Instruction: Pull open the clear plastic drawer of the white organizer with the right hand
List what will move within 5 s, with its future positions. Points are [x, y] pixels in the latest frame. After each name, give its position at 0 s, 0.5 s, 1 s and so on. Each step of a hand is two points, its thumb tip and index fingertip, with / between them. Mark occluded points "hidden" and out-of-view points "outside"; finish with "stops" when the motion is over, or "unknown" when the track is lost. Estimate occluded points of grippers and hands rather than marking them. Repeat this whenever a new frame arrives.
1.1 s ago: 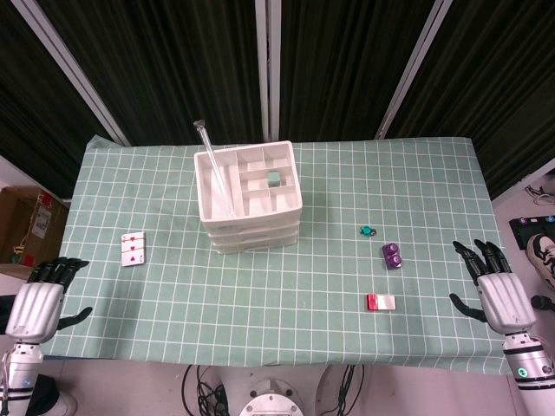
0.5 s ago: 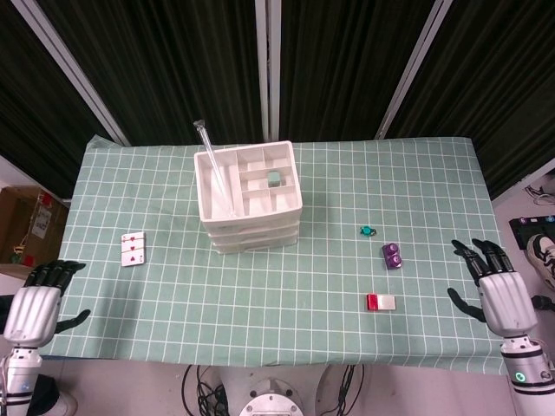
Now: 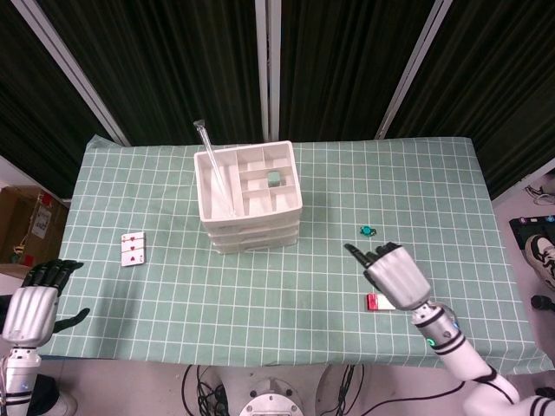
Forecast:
clear plastic drawer: [253, 227] [253, 227] [253, 227] [250, 227] [246, 227] [246, 231] [246, 231] [246, 231] [247, 240] [251, 253] [251, 253]
small yellow toy: hidden hidden hidden hidden hidden [275, 225] [275, 225] [275, 225] [277, 237] [281, 254] [281, 254]
left robot hand: [88, 309]/[83, 264] [80, 311]/[73, 264] [80, 307]/[74, 261] [79, 307]/[73, 261] [79, 308]/[72, 262] [80, 308]/[74, 262] stops
right robot hand: [365, 274]/[345, 245] [295, 276]/[277, 243] [263, 266]/[249, 233] [251, 261]/[237, 232] [248, 262]/[232, 236] [254, 283]/[238, 248] [280, 285]/[262, 242] [290, 268]/[273, 225] [288, 271]/[275, 251] [298, 292]/[279, 269] [310, 275]/[287, 250]

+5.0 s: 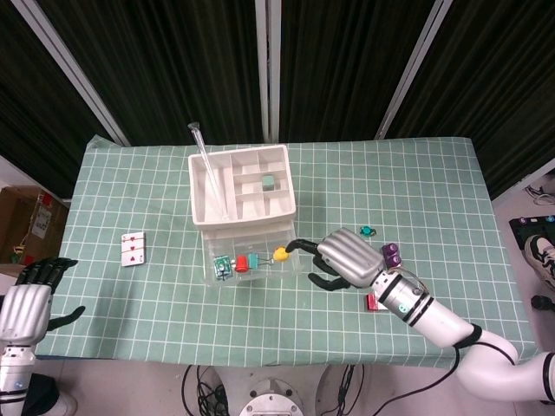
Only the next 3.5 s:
small yellow toy: [281, 254] [281, 254] [281, 254] hidden hidden hidden [335, 257] [307, 293]
right robot hand: [310, 275]/[287, 250] [293, 256]/[273, 239] [281, 257]/[260, 240] [282, 258]/[266, 247] [283, 258]/[271, 248] [273, 254]/[257, 242] [339, 263]/[330, 250] [311, 296]/[300, 287]

